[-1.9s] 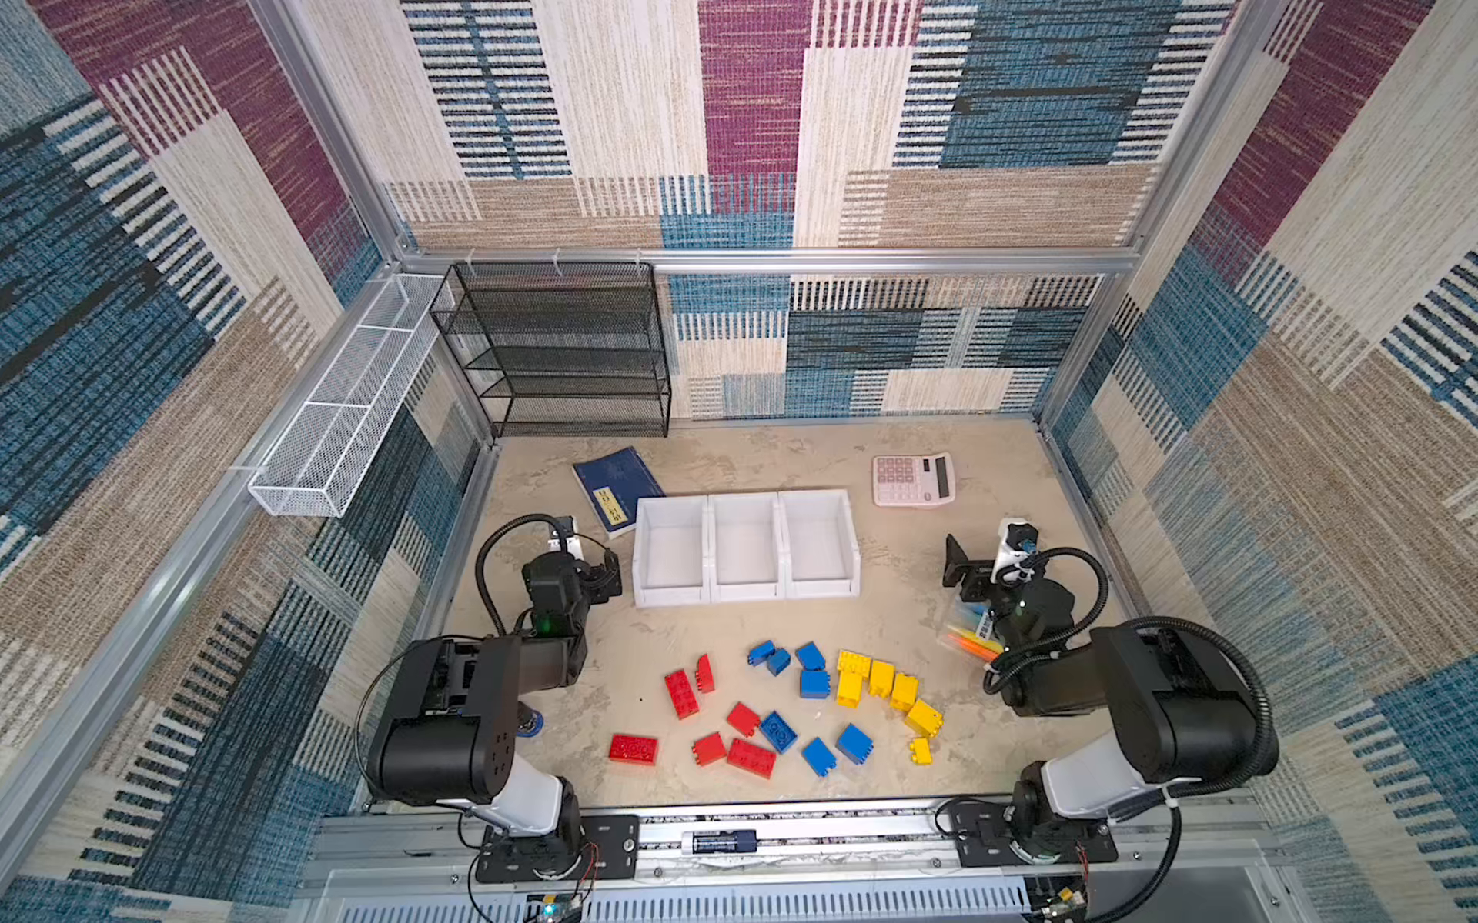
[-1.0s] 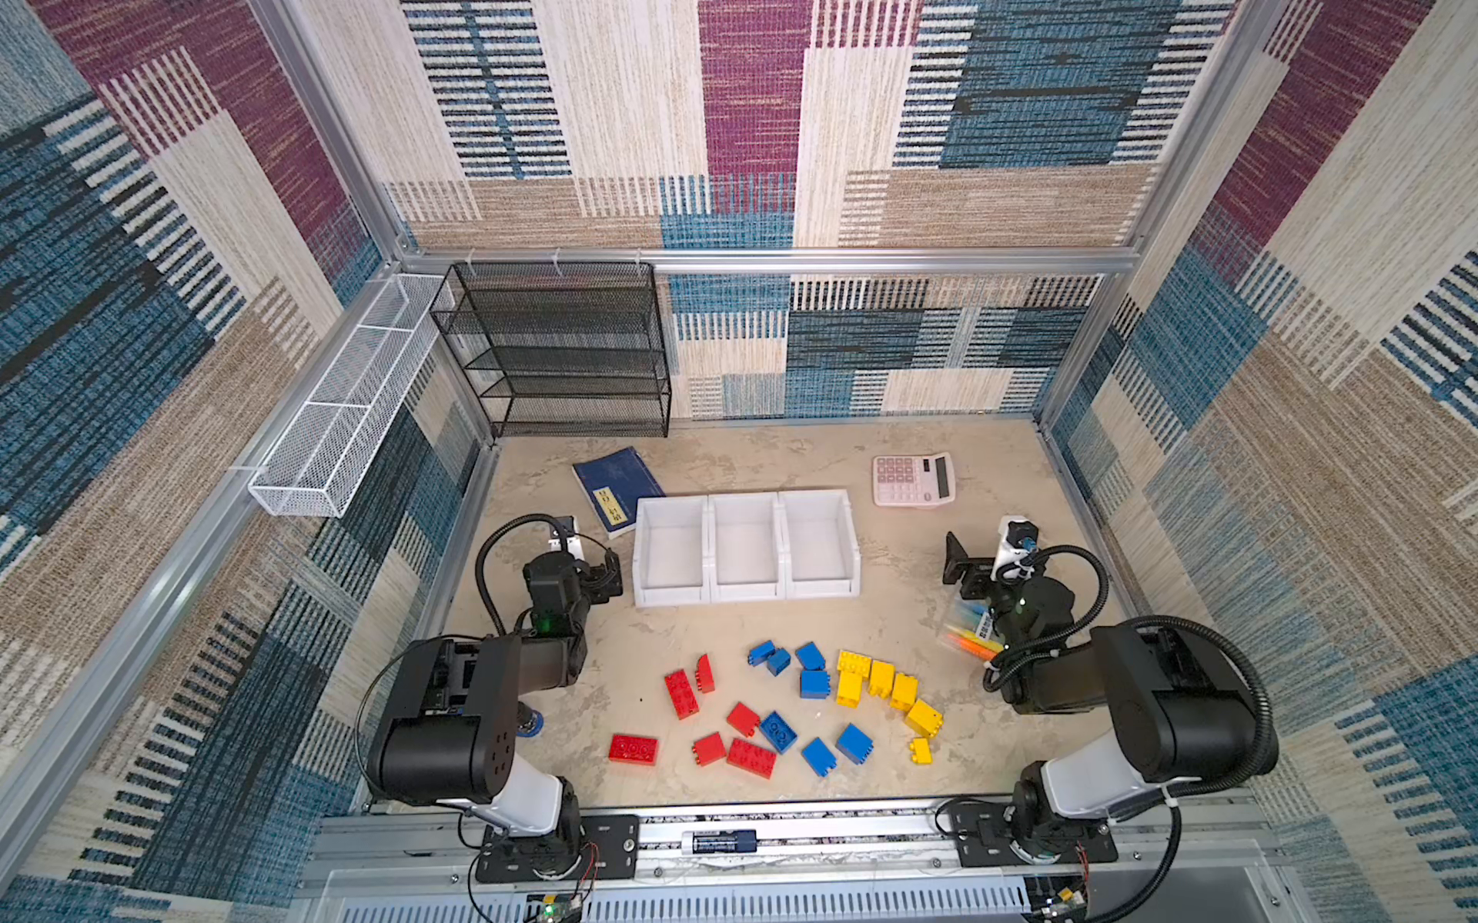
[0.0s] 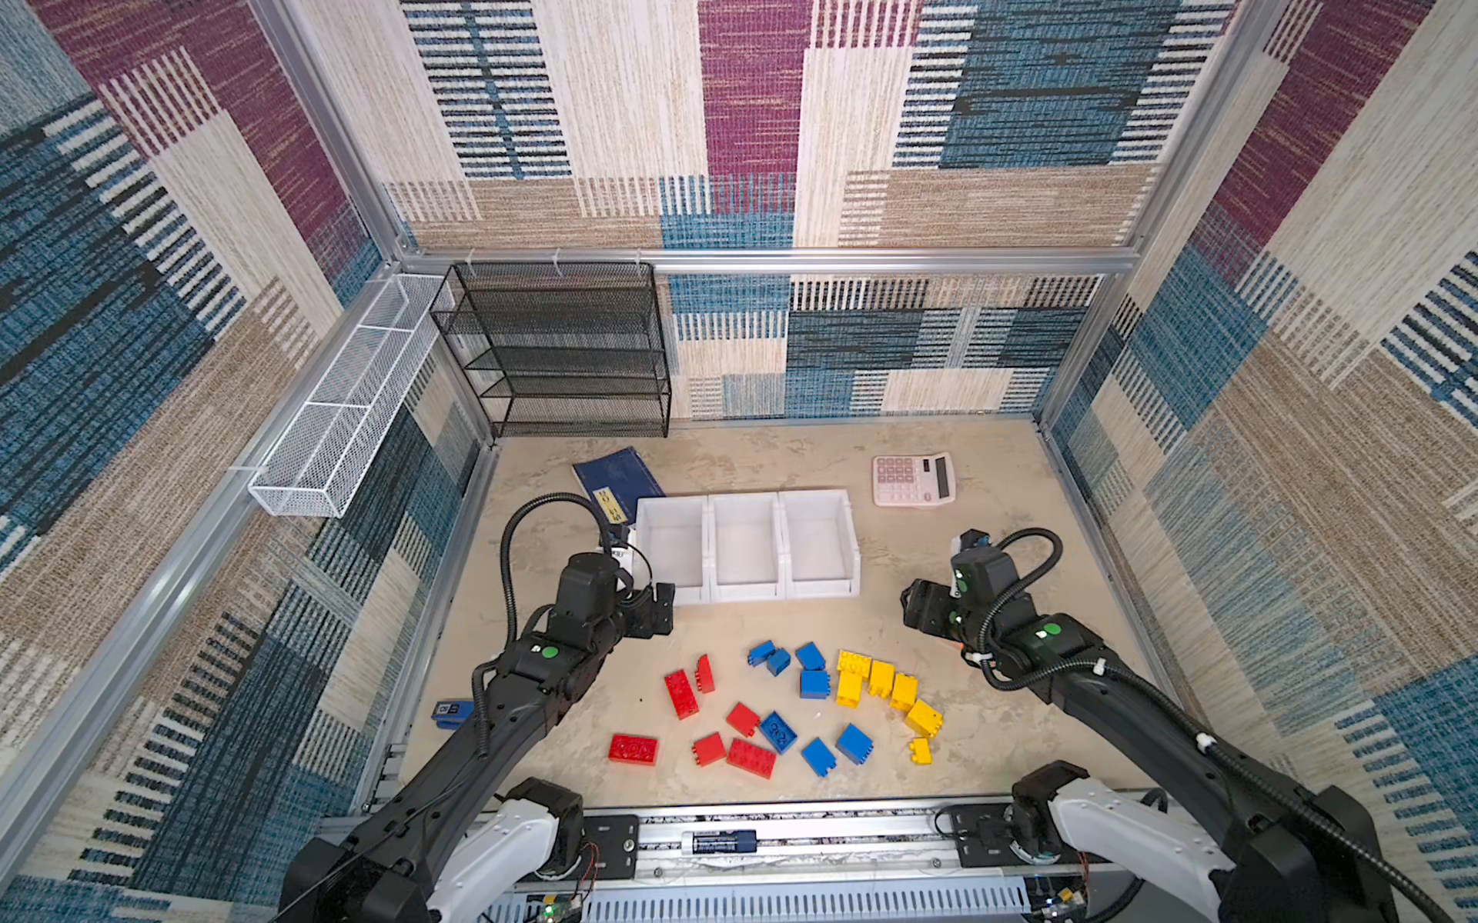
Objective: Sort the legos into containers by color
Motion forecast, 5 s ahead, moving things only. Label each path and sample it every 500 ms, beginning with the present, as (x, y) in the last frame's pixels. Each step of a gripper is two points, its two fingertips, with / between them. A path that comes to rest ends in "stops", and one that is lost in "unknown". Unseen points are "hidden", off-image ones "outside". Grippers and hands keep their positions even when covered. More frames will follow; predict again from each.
robot's left gripper: (616, 585)/(672, 588) (630, 608)/(682, 609) (631, 610)/(682, 611) (629, 612)/(681, 613) (630, 613)/(682, 614) stops
robot's right gripper: (902, 596)/(947, 608) (876, 656)/(917, 662) (894, 676)/(930, 684) (892, 680)/(924, 687) (884, 677)/(915, 684) (898, 686)/(929, 694) (889, 689)/(918, 696) (889, 689)/(914, 696) (904, 695)/(930, 701) (901, 686)/(921, 691) (826, 566)/(845, 565)

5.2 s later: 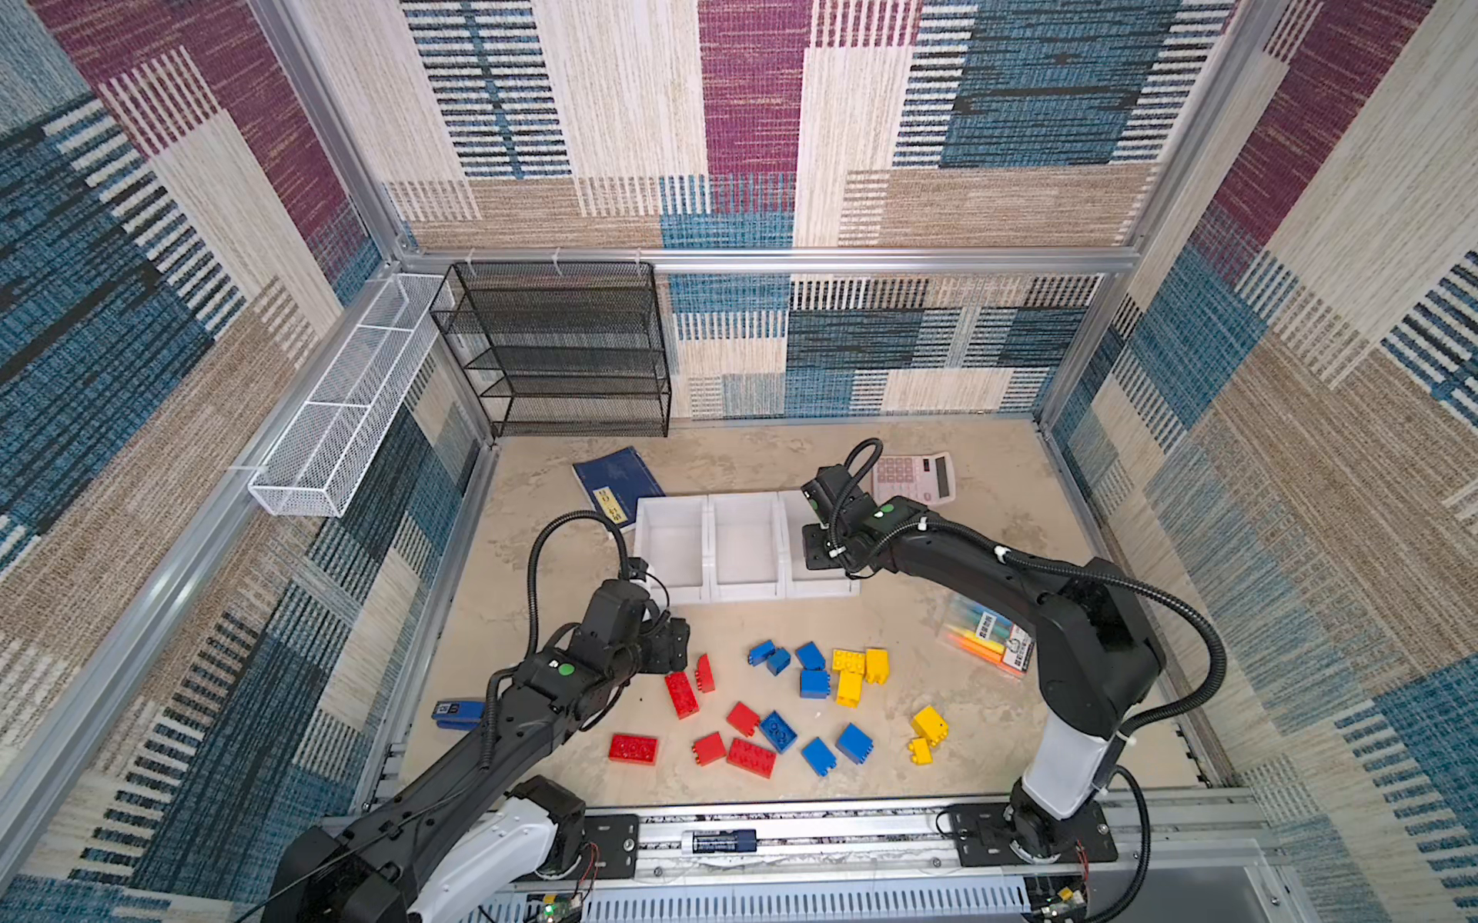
small blue lego brick: (760, 653) (760, 653) hidden hidden hidden hidden (751, 565) stops
sloped red lego brick: (704, 674) (704, 674) (704, 674) (704, 674) (704, 674) (704, 674) (704, 674) (704, 674) hidden hidden (670, 571)
robot's left gripper: (638, 630)/(688, 631) (674, 634)/(722, 642) (730, 638)/(762, 653) (750, 651)/(763, 660) (767, 616)/(774, 620) (743, 558)/(768, 567) (690, 608)/(721, 616) (689, 663)/(718, 666) (711, 665)/(721, 666) (665, 562)/(677, 561) (661, 558)/(683, 557)
robot's right gripper: (810, 550)/(831, 548) (808, 542)/(843, 539) (849, 580)/(885, 581) (854, 584)/(890, 588) (859, 585)/(894, 589) (863, 590)/(899, 594) (862, 596)/(898, 601) stops

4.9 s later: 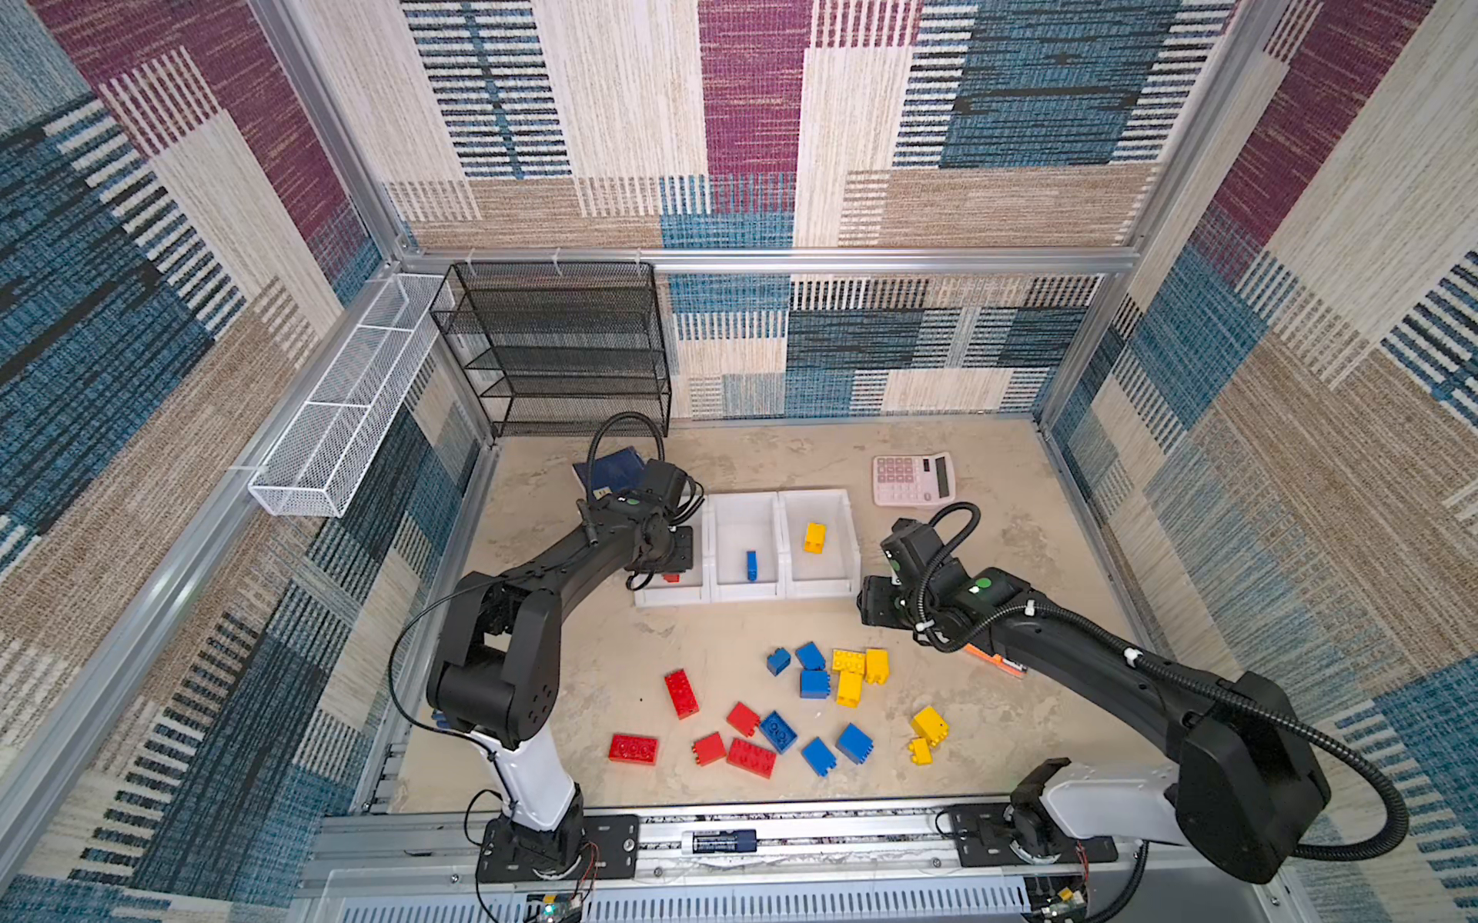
yellow lego brick: (875, 665) (875, 665) hidden hidden hidden (829, 558) stops
long red lego brick: (681, 692) (681, 692) (681, 692) (681, 692) (681, 692) (681, 692) (681, 693) (681, 695) (672, 586) (677, 556) (691, 565)
robot's left gripper: (664, 561)/(680, 560) (654, 564)/(679, 562) (641, 590)/(666, 588) (639, 599)/(665, 596) (638, 620)/(664, 616) (649, 649)/(698, 644) (660, 702)/(704, 698) (678, 693)/(694, 693) (667, 580)/(684, 579) (667, 550)/(690, 548) (650, 560)/(685, 557)
robot's right gripper: (858, 601)/(891, 605) (850, 629)/(884, 628) (865, 662)/(891, 663) (846, 605)/(865, 605) (816, 552)/(840, 549) (820, 557)/(857, 553) (835, 588)/(872, 587) (838, 591)/(873, 591) (840, 590)/(874, 591) (843, 594)/(878, 595) (835, 607)/(869, 605)

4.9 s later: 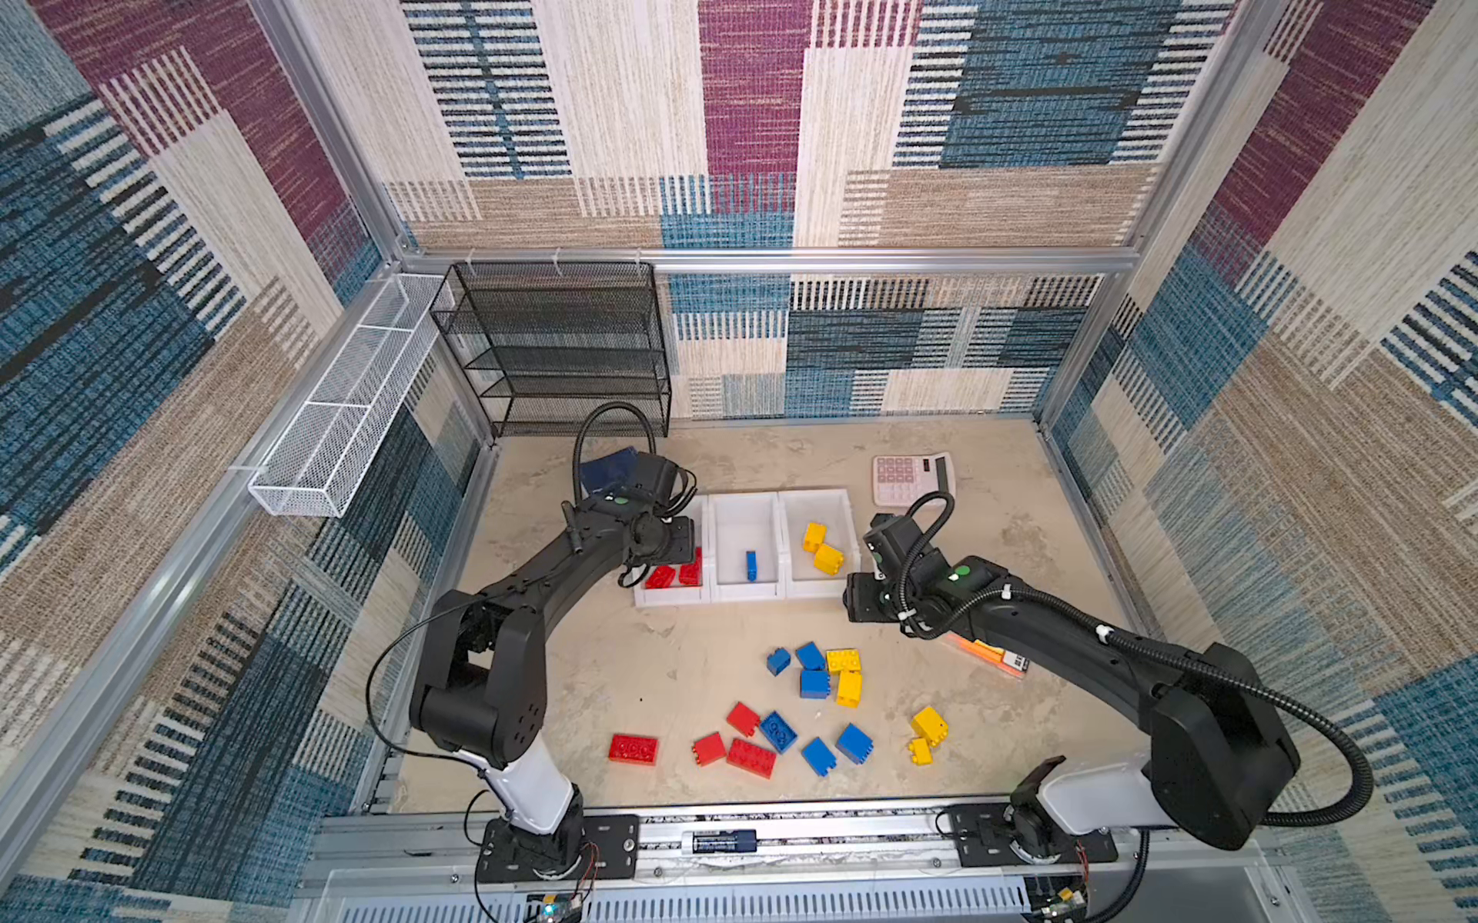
small blue lego brick: (778, 660) (778, 660) hidden hidden hidden (737, 575) stops
small red lego brick: (744, 718) (744, 718) (744, 718) (744, 718) (744, 718) (744, 718) (744, 718) hidden hidden hidden (672, 565)
robot's left gripper: (656, 551)/(690, 549) (629, 602)/(665, 598) (625, 618)/(661, 612) (626, 621)/(662, 614) (627, 636)/(663, 628) (634, 641)/(670, 633) (694, 671)/(729, 678) (727, 706)/(757, 722) (745, 711)/(762, 722) (697, 593)/(716, 596) (654, 555)/(682, 555)
robot's right gripper: (843, 599)/(878, 600) (792, 633)/(825, 626) (765, 658)/(794, 644) (768, 661)/(785, 652) (740, 562)/(757, 555) (732, 557)/(767, 545) (786, 578)/(824, 572) (816, 586)/(855, 585) (820, 587)/(859, 586) stops

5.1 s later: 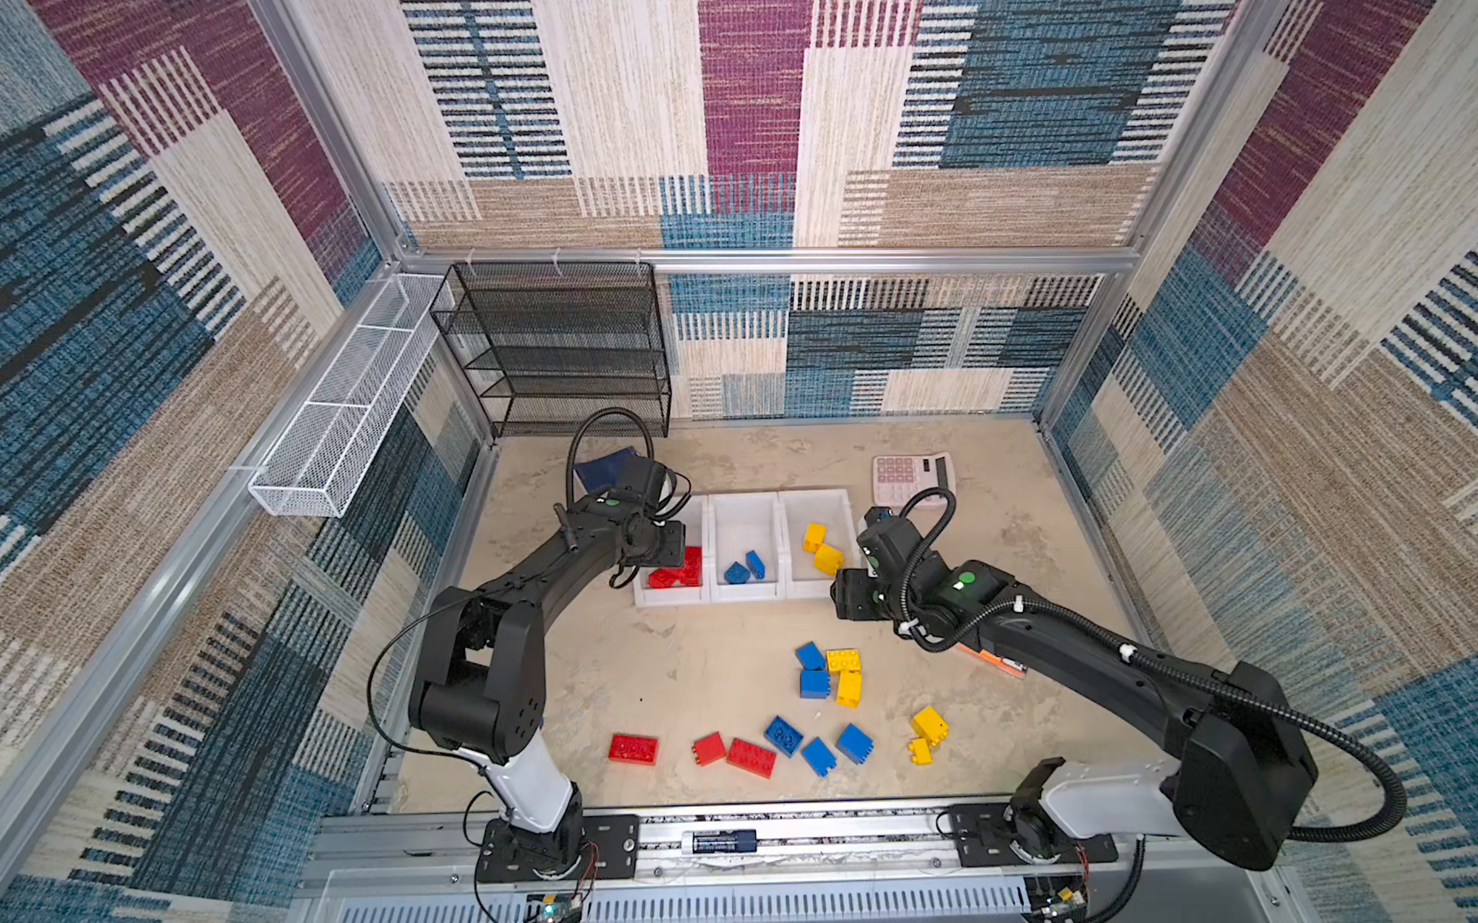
square blue lego brick: (813, 683) (813, 683) hidden hidden hidden hidden hidden hidden hidden (751, 531) (751, 531)
robot's left gripper: (652, 552)/(683, 552) (645, 561)/(678, 559) (629, 599)/(663, 595) (628, 609)/(662, 604) (628, 614)/(661, 609) (629, 616)/(663, 610) (628, 615)/(662, 610) (629, 634)/(662, 626) (626, 647)/(661, 638) (632, 672)/(670, 667) (617, 719)/(663, 717)
robot's right gripper: (832, 591)/(872, 592) (821, 640)/(857, 637) (797, 677)/(831, 671) (795, 680)/(819, 677) (790, 680)/(820, 676) (790, 687)/(820, 682) (774, 651)/(801, 646) (744, 547)/(769, 541) (734, 538)/(768, 529) (754, 556)/(789, 546) (775, 572)/(811, 563)

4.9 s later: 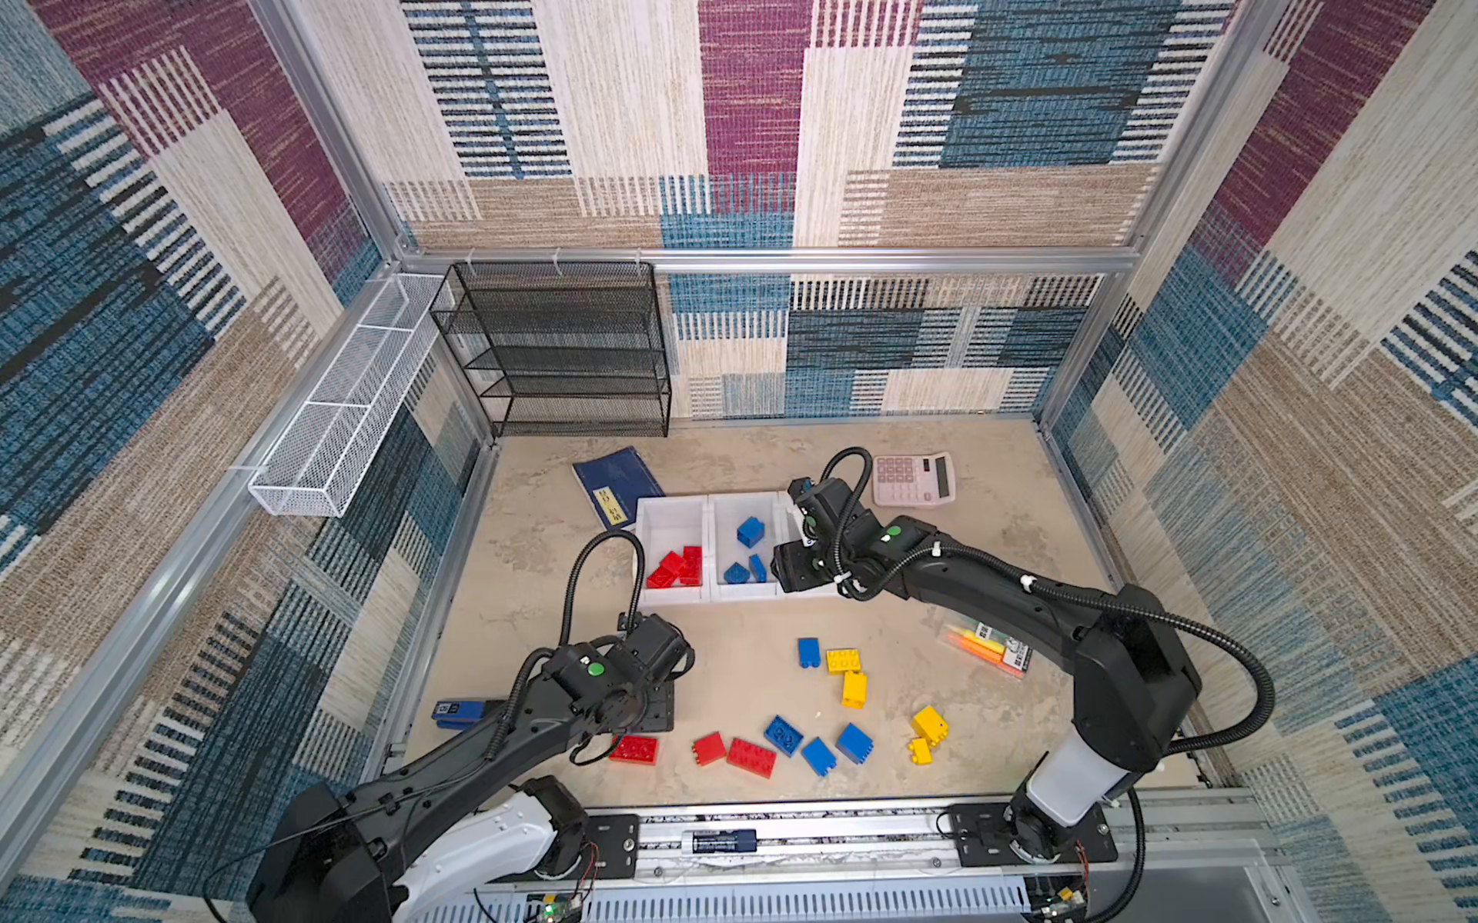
long red lego brick: (633, 748) (633, 750) (635, 752) hidden hidden hidden (658, 533) stops
robot's left gripper: (617, 711)/(663, 708) (610, 742)/(656, 741) (613, 745)/(656, 745) (668, 637)/(708, 636) (652, 530)/(688, 527) (650, 521)/(695, 517) (641, 542)/(686, 536) (604, 597)/(652, 587) (588, 617)/(637, 604) stops
robot's right gripper: (772, 568)/(808, 559) (779, 572)/(814, 564) (780, 574)/(815, 566) (786, 569)/(822, 562) (802, 576)/(839, 569) (808, 580)/(846, 574) (810, 599)/(845, 591) (748, 701)/(777, 675) (723, 759)/(741, 718) (705, 774)/(717, 730) (699, 753)/(707, 730)

